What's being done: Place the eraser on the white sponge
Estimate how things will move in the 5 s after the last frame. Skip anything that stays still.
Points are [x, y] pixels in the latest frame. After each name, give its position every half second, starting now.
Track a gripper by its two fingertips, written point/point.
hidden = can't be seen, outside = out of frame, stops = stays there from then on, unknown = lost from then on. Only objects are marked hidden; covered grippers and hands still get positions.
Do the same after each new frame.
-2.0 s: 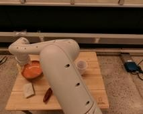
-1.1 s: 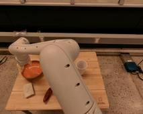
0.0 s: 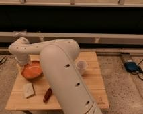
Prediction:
black eraser: hidden hidden hidden hidden hidden [75, 87] [75, 87] [75, 87] [75, 87] [75, 85] [74, 83]
robot's right gripper: [19, 73]/[30, 65] [21, 74]/[31, 66] [31, 78]/[42, 71] [43, 82]/[55, 77] [55, 85]/[67, 81] [64, 88]/[76, 86] [66, 91]/[78, 90] [68, 92]/[80, 92] [68, 92]/[80, 92] [68, 87]/[79, 87] [67, 82]/[78, 82]

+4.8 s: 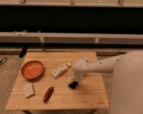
black eraser: [75, 83] [73, 82] [71, 82] [68, 82] [69, 83] [58, 79] [46, 75] [30, 79] [26, 82] [24, 85] [25, 87]
robot's right gripper: [67, 83]/[79, 83] [66, 82]/[77, 81] [64, 82]/[75, 80] [65, 82]/[71, 80] [68, 81]/[69, 81] [61, 77]/[62, 77] [45, 74]/[46, 74] [25, 77]/[26, 76] [22, 82]/[23, 81] [21, 85]/[22, 84] [20, 88]/[21, 87]

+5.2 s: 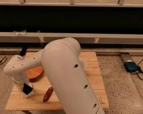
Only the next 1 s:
black eraser: [27, 88] [29, 88] [30, 88]
robot's right gripper: [23, 88]/[24, 87] [23, 91]/[28, 85] [20, 94]/[32, 81]

